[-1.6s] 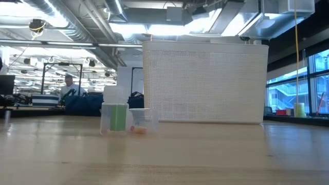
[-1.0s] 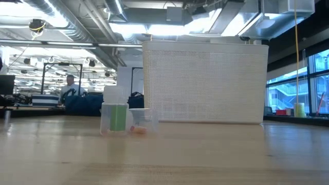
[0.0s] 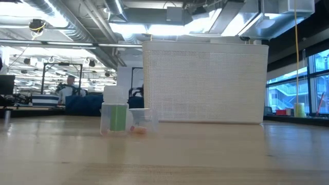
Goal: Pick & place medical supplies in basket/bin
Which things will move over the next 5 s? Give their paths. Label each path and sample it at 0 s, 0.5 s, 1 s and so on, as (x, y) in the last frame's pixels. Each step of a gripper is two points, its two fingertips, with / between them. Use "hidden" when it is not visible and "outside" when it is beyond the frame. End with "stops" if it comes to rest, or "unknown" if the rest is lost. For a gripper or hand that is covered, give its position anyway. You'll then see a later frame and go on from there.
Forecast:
robot's left gripper: outside outside outside outside outside outside outside outside (103, 34)/(104, 20) (55, 54)/(53, 46) (58, 53)/(52, 46)
robot's right gripper: outside outside outside (205, 49)/(212, 49) (210, 76)/(216, 74) (212, 101)/(218, 98) (211, 105)/(219, 102) (213, 87)/(223, 83) (187, 12)/(195, 24) outside (110, 44)/(121, 58)

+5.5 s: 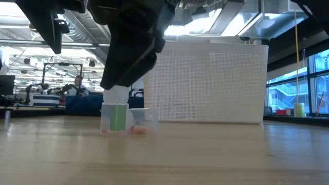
clear bottle with green label: (115, 112) (115, 112) (114, 111) (126, 20) (194, 22) hidden hidden hidden hidden hidden hidden
clear pill bottle with white cap: (137, 121) (137, 121) (137, 121) (139, 120) (129, 119) (113, 118) (107, 117) (114, 118) (120, 118) (120, 118) (113, 118)
robot's left gripper: (58, 53)/(52, 46) (59, 53)/(53, 46) (59, 53)/(53, 46) (50, 55)/(43, 48) (55, 54)/(49, 47) (62, 52)/(61, 44) (72, 58)/(76, 54) (77, 67)/(83, 64) (75, 66)/(80, 62) (60, 61)/(63, 58) (27, 61)/(29, 60)
robot's right gripper: (106, 83)/(116, 91) (111, 89)/(117, 94) (111, 89)/(116, 93) (127, 3)/(133, 12) (192, 16)/(197, 17) (217, 74)/(222, 74) (227, 98)/(233, 97) (226, 98)/(232, 97) (214, 82)/(223, 81) (167, 2)/(169, 9) (139, 0)/(131, 3)

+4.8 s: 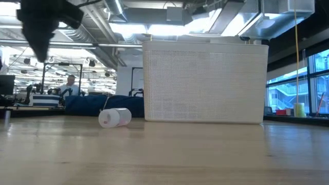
clear pill bottle with white cap: (115, 118) (113, 118) (117, 118) (120, 110) (126, 70) (132, 29) hidden hidden hidden hidden hidden
robot's left gripper: (43, 62)/(45, 60) (29, 62)/(31, 61) (39, 62)/(43, 59) (41, 62)/(45, 59) (44, 62)/(48, 60) (47, 59)/(51, 56) (54, 56)/(58, 53) (58, 56)/(63, 53) (62, 55)/(67, 52) (57, 55)/(61, 52) outside
robot's right gripper: outside (123, 49)/(112, 45) (125, 108)/(111, 100) (129, 114)/(112, 109) (126, 122)/(117, 119) (115, 47)/(116, 51) (174, 20)/(180, 23) (211, 83)/(216, 82) (225, 104)/(229, 102) (219, 100)/(230, 99) (195, 48)/(206, 53)

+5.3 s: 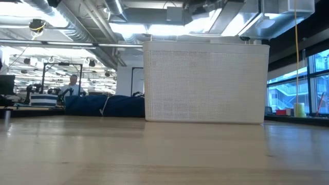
robot's left gripper: outside outside (81, 20)/(75, 7) (91, 45)/(89, 35) (93, 50)/(92, 41) (92, 56)/(91, 49) (91, 61)/(91, 55) stops
robot's right gripper: outside/(189, 5) outside outside outside/(262, 9) (275, 10)/(258, 31) (270, 31)/(257, 47) (272, 29)/(258, 48) stops

